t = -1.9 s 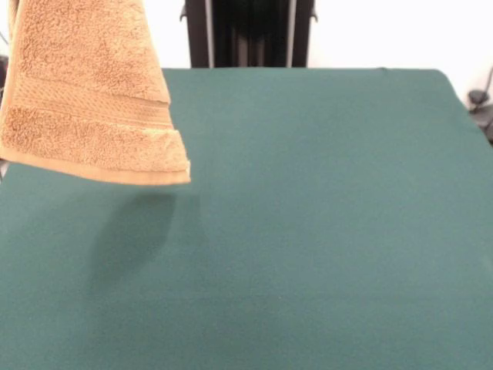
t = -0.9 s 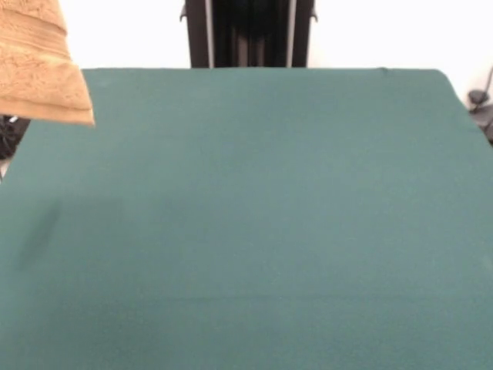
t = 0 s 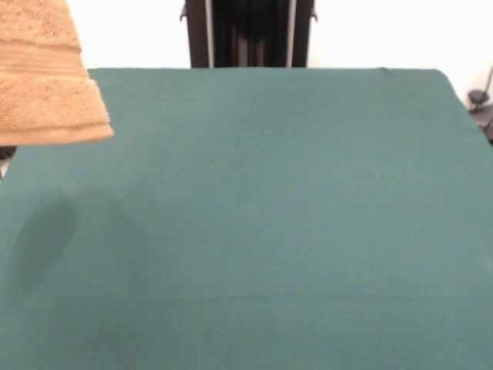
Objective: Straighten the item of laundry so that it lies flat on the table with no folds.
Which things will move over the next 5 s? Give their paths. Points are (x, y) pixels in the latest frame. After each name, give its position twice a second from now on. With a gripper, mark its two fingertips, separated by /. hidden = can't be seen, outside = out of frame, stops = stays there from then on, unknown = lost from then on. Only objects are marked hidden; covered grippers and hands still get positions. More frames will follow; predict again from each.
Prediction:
orange towel: (27, 50) (27, 85) (16, 150) (13, 200) (12, 210) (0, 219) hidden hidden hidden hidden hidden

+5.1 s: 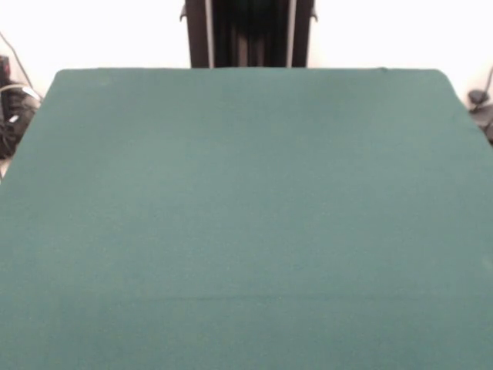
orange towel: hidden hidden hidden (2, 218) (7, 221) (13, 217) (21, 202) (24, 170) (22, 134) (12, 84) (12, 59)

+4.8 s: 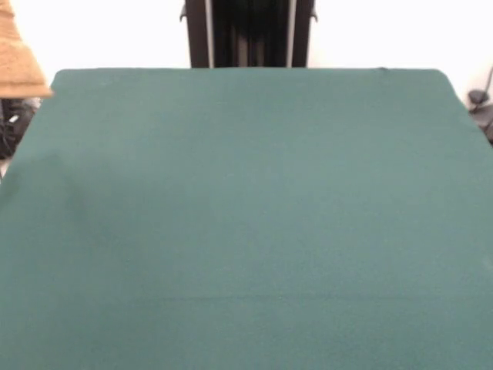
orange towel: (12, 58) (13, 61) (6, 95) (6, 110) (8, 131) (9, 152) (10, 162) (7, 164) (2, 166) hidden (3, 160)

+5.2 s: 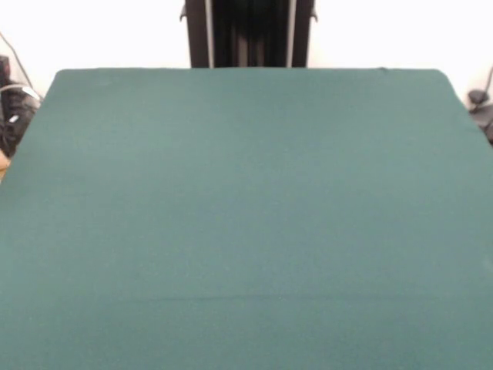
orange towel: (3, 163) (4, 158) (4, 153) (5, 149) (6, 142) (11, 133) (27, 135) (46, 150) (60, 173) (63, 184) (66, 187)
gripper: outside outside outside outside outside outside outside outside (100, 41)/(100, 41) (98, 85)/(98, 85) (112, 95)/(112, 95)

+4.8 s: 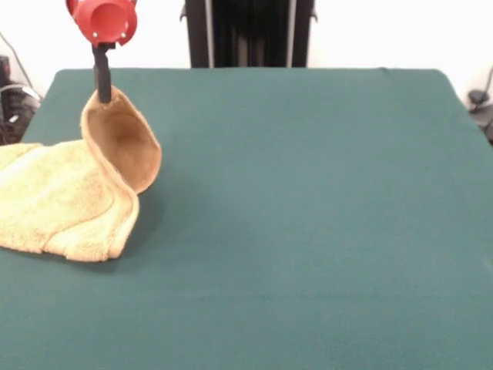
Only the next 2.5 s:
orange towel: (65, 187) (68, 187) (79, 170) (214, 131) (215, 121) (171, 153)
gripper: (109, 96)/(109, 96) (124, 87)/(124, 87) (193, 19)/(193, 19) outside outside (120, 75)/(120, 75)

